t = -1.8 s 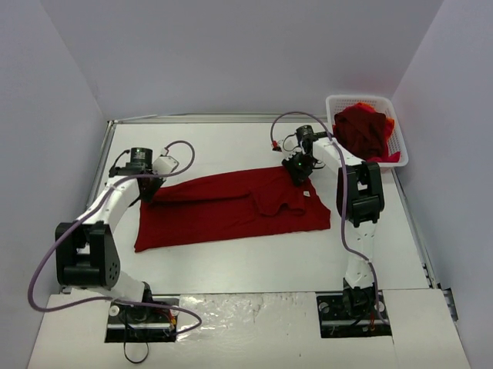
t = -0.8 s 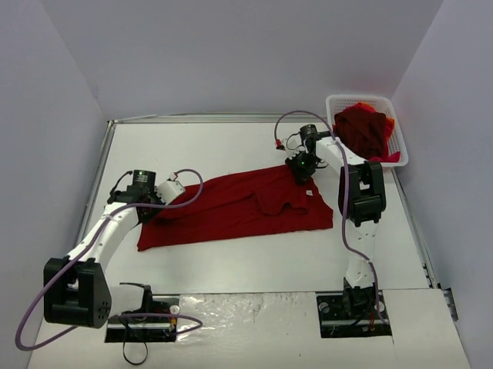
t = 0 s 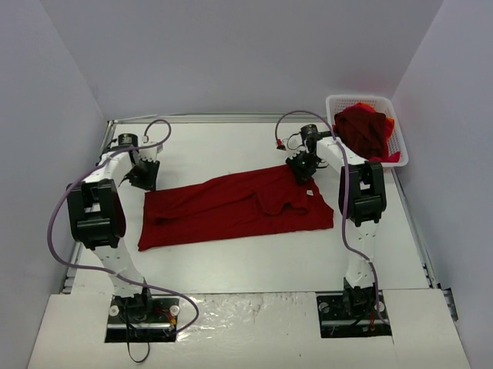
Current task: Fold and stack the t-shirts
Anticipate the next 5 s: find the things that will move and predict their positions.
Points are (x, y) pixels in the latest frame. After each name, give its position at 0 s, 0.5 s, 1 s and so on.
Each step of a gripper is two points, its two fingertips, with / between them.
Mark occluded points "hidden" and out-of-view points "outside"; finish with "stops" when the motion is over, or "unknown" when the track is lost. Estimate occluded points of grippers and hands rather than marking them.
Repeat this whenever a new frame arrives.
left gripper: (144, 189)/(155, 191) (143, 195)/(153, 197) (146, 201)/(151, 201) (148, 202)/(150, 203) (144, 193)/(146, 193) (143, 192)/(145, 193) (142, 185)/(144, 186) (134, 187)/(141, 188) (138, 185)/(145, 187) (146, 182)/(154, 182) (151, 183)/(158, 184)
right gripper: (300, 184)/(303, 182) (300, 184)/(303, 182) (300, 184)/(303, 182) (300, 184)/(303, 182) (300, 184)/(303, 182) (300, 184)/(303, 182) (300, 184)/(303, 182) (300, 184)/(303, 182) (298, 186)/(303, 184) (297, 188)/(303, 187) (297, 169)/(303, 167)

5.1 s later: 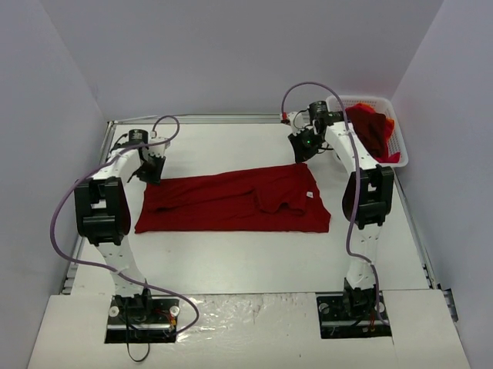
dark red t-shirt: (236, 201) (236, 201) (237, 201) (237, 201) (237, 201) (237, 201) (237, 201) (237, 200) (232, 199) (227, 197) (225, 197)
left gripper: (152, 184)/(159, 184) (159, 191)/(166, 191) (160, 191)/(166, 191) (160, 192)/(166, 192) (159, 190)/(165, 190) (157, 186)/(163, 187) (159, 191)/(165, 192) (159, 195)/(164, 196) (164, 210)/(170, 212) (171, 227)/(177, 229) (168, 217)/(175, 219)
right gripper: (297, 163)/(303, 161) (297, 174)/(302, 173) (303, 174)/(306, 172) (306, 175)/(310, 173) (306, 180)/(310, 179) (306, 190)/(311, 188) (304, 202)/(310, 200) (304, 201)/(309, 199) (291, 181)/(296, 180) (277, 159)/(281, 159) (277, 155)/(281, 155)

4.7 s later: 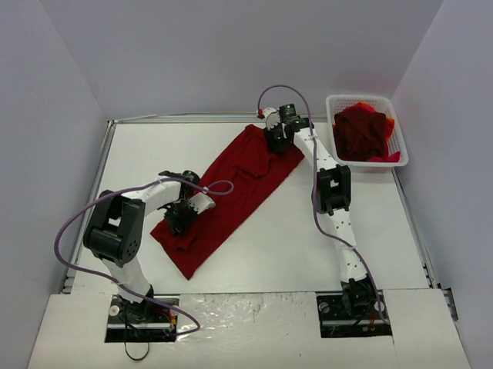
left gripper: (173, 232)/(179, 234) (167, 210)/(174, 212) (161, 189)/(169, 190) (154, 179)/(163, 180) (148, 179)/(156, 180) (142, 179)/(150, 180) (140, 182)/(148, 183) (132, 189)/(141, 188) (120, 190)/(130, 189) stops
right gripper: (272, 152)/(277, 152) (279, 156)/(284, 156) (286, 160)/(291, 159) (287, 159)/(292, 158) (283, 154)/(288, 154) (279, 150)/(284, 149) (280, 142)/(286, 142) (264, 173)/(272, 173) (248, 203)/(255, 203) (241, 218)/(247, 217) (238, 228)/(243, 228)

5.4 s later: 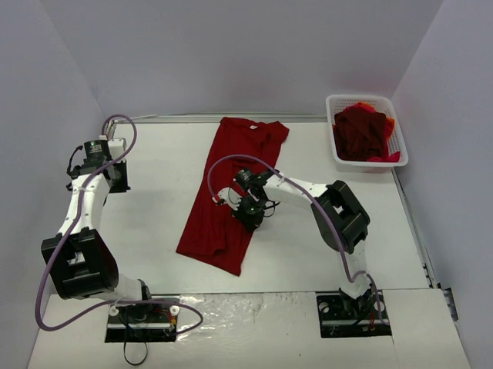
dark red t-shirt: (231, 194) (245, 195) (253, 195) (256, 195) (256, 195) (257, 194) (257, 194) (257, 193) (256, 186) (254, 178) (253, 175)
left gripper: (119, 192)/(129, 190) (126, 191)/(137, 190) (141, 191)/(150, 190) (154, 179)/(164, 179) (191, 178)/(197, 179) (221, 183)/(225, 185) (227, 186)/(231, 186) (231, 180)/(234, 180) (227, 170)/(230, 170) (225, 161)/(228, 161) (219, 155)/(223, 155)
right gripper: (250, 230)/(254, 229) (273, 229)/(277, 227) (284, 227)/(287, 226) (284, 211)/(290, 209) (281, 205)/(287, 203) (280, 207)/(285, 204) (280, 207)/(285, 205) (280, 205)/(283, 204) (279, 194)/(282, 193) (276, 183)/(279, 183) (275, 179)/(279, 178)

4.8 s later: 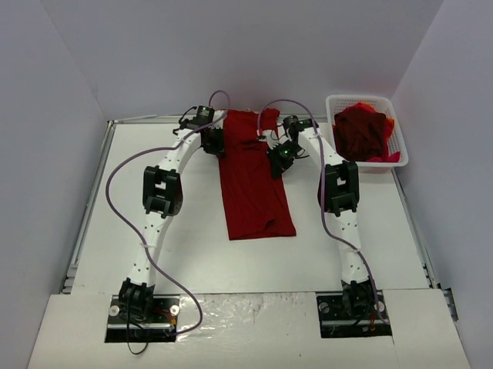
left gripper: (221, 158)/(224, 158) (214, 153)/(220, 154) (208, 174)/(215, 173) (210, 236)/(220, 233) (221, 248)/(230, 244) (226, 252)/(234, 247) (224, 245)/(230, 240) (222, 238)/(227, 234) (220, 233)/(224, 230) stops
right gripper: (274, 178)/(277, 178) (277, 179)/(284, 177) (287, 181)/(300, 178) (306, 199)/(319, 195) (312, 196)/(326, 192) (314, 196)/(328, 193) (314, 198)/(329, 196) (314, 200)/(329, 199) (309, 208)/(326, 207) (296, 226)/(312, 225) (284, 236)/(299, 236)

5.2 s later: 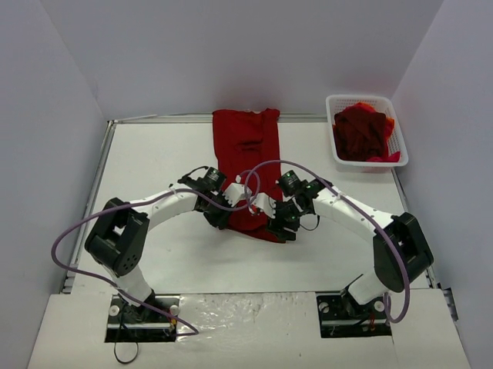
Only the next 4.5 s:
left gripper: (220, 229)/(223, 228) (220, 229)/(223, 228) (219, 228)/(222, 227) (219, 228)/(222, 227) (218, 228)/(221, 228) (218, 229)/(221, 228) (217, 234)/(220, 233) (216, 227)/(219, 226) (215, 206)/(218, 204) (216, 192)/(219, 191)
right gripper: (280, 240)/(294, 240) (279, 242)/(292, 242) (278, 244)/(290, 243) (277, 246)/(288, 245) (278, 239)/(284, 238) (279, 239)/(283, 238) (281, 244)/(285, 242) (283, 234)/(287, 232) (285, 211)/(289, 210) (281, 195)/(285, 194)

